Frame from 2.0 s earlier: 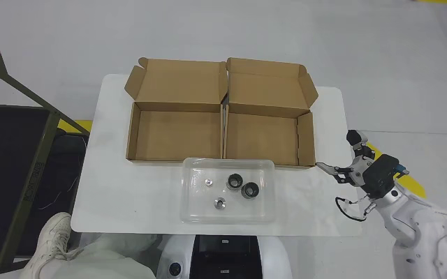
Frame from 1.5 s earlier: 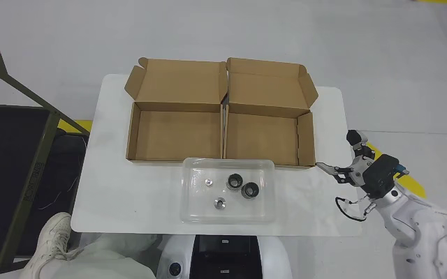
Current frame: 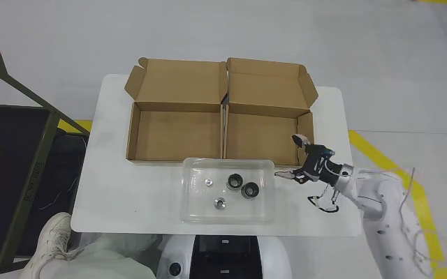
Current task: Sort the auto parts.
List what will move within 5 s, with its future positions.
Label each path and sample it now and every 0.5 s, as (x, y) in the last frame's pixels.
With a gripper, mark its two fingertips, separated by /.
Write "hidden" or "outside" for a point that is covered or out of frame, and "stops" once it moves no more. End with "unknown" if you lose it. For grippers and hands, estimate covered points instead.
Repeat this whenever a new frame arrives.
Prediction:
dark metal cylinder: (249, 190) (249, 190) (249, 190) (249, 190) (249, 190) (249, 190) (249, 190) (249, 190) (250, 188) (246, 178) (242, 167)
robot's right gripper: (275, 176)/(295, 135) (257, 189)/(267, 145) (250, 209)/(252, 163) (252, 212)/(252, 168) (253, 207)/(254, 165) (253, 209)/(253, 168) (250, 204)/(250, 175) (248, 198)/(247, 182) (250, 198)/(250, 181) (249, 193)/(250, 174) (241, 178)/(244, 158)

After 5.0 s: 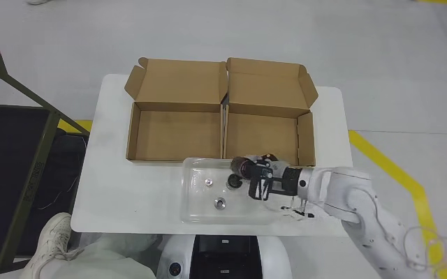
dark metal cylinder: (242, 167) (251, 151) (266, 133) (270, 130) (263, 129) (256, 123) (250, 119) (247, 123) (245, 128) (244, 131) (244, 133)
robot's right gripper: (241, 178)/(244, 158) (244, 163)/(254, 140) (259, 146)/(274, 121) (263, 144)/(278, 119) (256, 142)/(271, 117) (251, 130)/(263, 110) (245, 126)/(255, 110) (244, 127)/(253, 115) (240, 132)/(249, 121) (239, 135)/(248, 125) (236, 140)/(250, 123)

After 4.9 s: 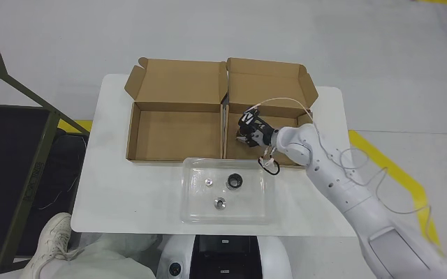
dark metal cylinder: (235, 182) (235, 182) (235, 182) (235, 182) (235, 182) (235, 182) (235, 182) (235, 182) (235, 182) (232, 179) (225, 171)
robot's right gripper: (237, 139)/(249, 124) (234, 138)/(252, 114) (230, 147)/(248, 115) (224, 177)/(235, 136) (225, 194)/(230, 154) (228, 200)/(230, 163) (230, 200)/(231, 165) (232, 197)/(235, 165) (232, 193)/(234, 170) (232, 190)/(233, 173) (227, 189)/(228, 171)

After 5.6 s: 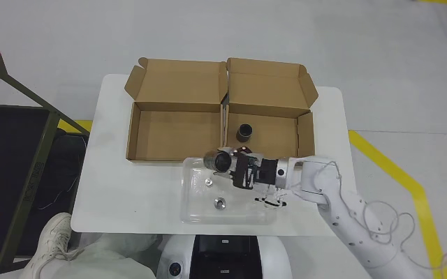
dark metal cylinder: (217, 161) (223, 149) (229, 146) (235, 138) (249, 130) (275, 118) (281, 121) (274, 127) (269, 131) (264, 135) (261, 135)
robot's right gripper: (214, 172)/(218, 151) (218, 160)/(225, 136) (224, 161)/(233, 134) (230, 151)/(241, 126) (239, 139)/(249, 119) (265, 124)/(278, 110) (273, 126)/(285, 115) (266, 131)/(277, 121) (259, 135)/(269, 126) (256, 139)/(265, 130) (249, 145)/(268, 124)

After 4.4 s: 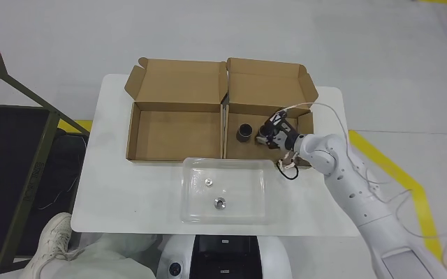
robot's right gripper: (257, 138)/(266, 129) (251, 143)/(266, 127) (246, 144)/(270, 114) (228, 173)/(242, 131) (215, 205)/(216, 158) (209, 210)/(208, 164) (207, 203)/(208, 166) (206, 193)/(207, 169) (206, 191)/(207, 173) (203, 183)/(203, 181) (198, 176)/(198, 174)

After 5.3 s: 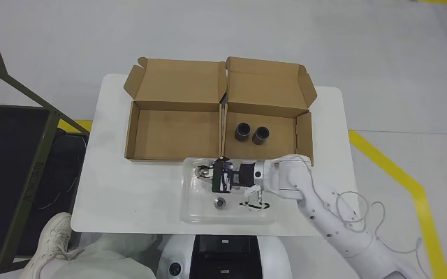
small silver metal fitting: (202, 172) (214, 153) (228, 142) (230, 138) (219, 131) (205, 126) (196, 128) hidden hidden hidden hidden
robot's right gripper: (198, 174)/(199, 171) (211, 157)/(211, 153) (225, 144)/(226, 140) (228, 140)/(230, 136) (216, 131)/(217, 128) (199, 126)/(200, 123) (191, 128)/(192, 126) (187, 131)/(187, 129) (184, 137)/(185, 134) (186, 138)/(187, 136) (185, 144)/(188, 132)

